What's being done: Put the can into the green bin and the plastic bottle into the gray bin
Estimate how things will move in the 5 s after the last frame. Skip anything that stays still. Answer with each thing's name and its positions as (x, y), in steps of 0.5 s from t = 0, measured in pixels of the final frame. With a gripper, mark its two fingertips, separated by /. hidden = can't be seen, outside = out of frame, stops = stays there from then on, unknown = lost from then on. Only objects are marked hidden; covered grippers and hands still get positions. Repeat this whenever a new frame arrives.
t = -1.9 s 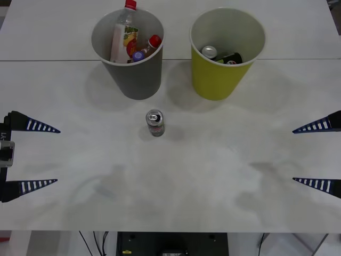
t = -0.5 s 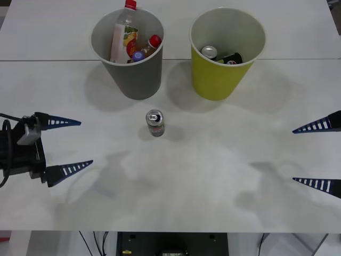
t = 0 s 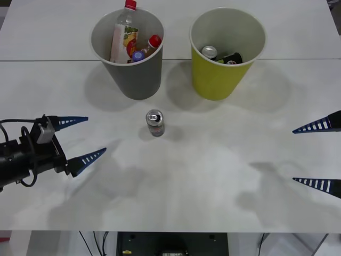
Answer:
silver drink can: (155, 123) (155, 123) (155, 123) (155, 123) (155, 123) (155, 123) (155, 123) (155, 124) (158, 129) (152, 125) (146, 121)
robot's left gripper: (104, 149)/(87, 121) (113, 150)/(96, 122) (130, 152)/(115, 124) (141, 147)/(126, 120) (152, 144)/(136, 118) (162, 139)/(146, 114) (172, 134)/(155, 109) (172, 131)/(160, 113) (167, 123)/(166, 121) (163, 122)/(162, 120) (154, 119)/(153, 117)

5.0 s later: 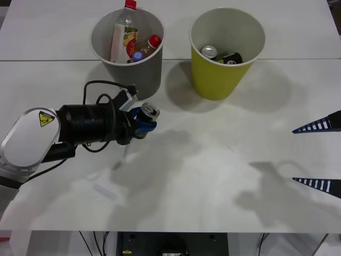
silver drink can: (146, 121) (152, 111) (176, 74) (211, 32) (241, 10) (242, 10) (239, 20) (226, 59) stops
robot's left gripper: (154, 119)/(153, 117) (156, 115)/(155, 112) (182, 76)/(181, 74) (221, 30)/(219, 28) (254, 1)/outside outside (259, 7)/outside (250, 14)/outside (208, 32)/(186, 8) (157, 59)/(144, 28) (108, 96)/(100, 58)

